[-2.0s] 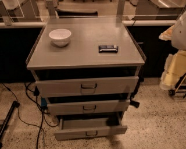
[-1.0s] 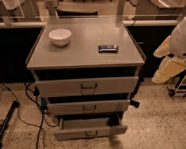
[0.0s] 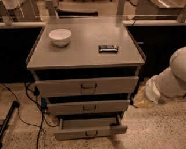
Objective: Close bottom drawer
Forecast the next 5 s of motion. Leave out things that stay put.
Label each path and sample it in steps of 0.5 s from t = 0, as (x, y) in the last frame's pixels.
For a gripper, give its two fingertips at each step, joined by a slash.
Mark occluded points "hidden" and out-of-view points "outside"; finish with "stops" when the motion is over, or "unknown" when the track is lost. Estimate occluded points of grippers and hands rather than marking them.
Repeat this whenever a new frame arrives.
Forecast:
robot gripper with yellow fingers: (134, 100)/(134, 105) (135, 105)/(135, 108) (135, 109)/(135, 113) (134, 124)/(135, 127) (133, 129)/(134, 132) (132, 129)/(133, 132) (131, 129)/(131, 132) (128, 133)/(128, 136) (125, 140)/(125, 142) (124, 139)/(124, 142) (122, 139)/(122, 141)

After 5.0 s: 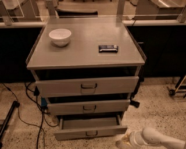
gray drawer with dark handle: (91, 127) (91, 127) (91, 127) (91, 127) (91, 127) (91, 127) (90, 125) (90, 123) (90, 122) (90, 120) (90, 120)
robot gripper with yellow fingers: (122, 139)/(122, 141) (117, 138)/(117, 140) (114, 137)/(114, 139) (113, 136)/(113, 138) (112, 134)/(112, 136) (111, 132)/(111, 134) (110, 129)/(110, 131) (109, 126)/(109, 128) (109, 124)/(109, 125) (108, 122)/(108, 124) (107, 121)/(107, 123)

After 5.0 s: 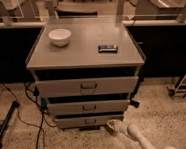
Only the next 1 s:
robot gripper with yellow fingers: (107, 121)/(107, 123) (108, 125)/(108, 126) (110, 134)/(110, 136)

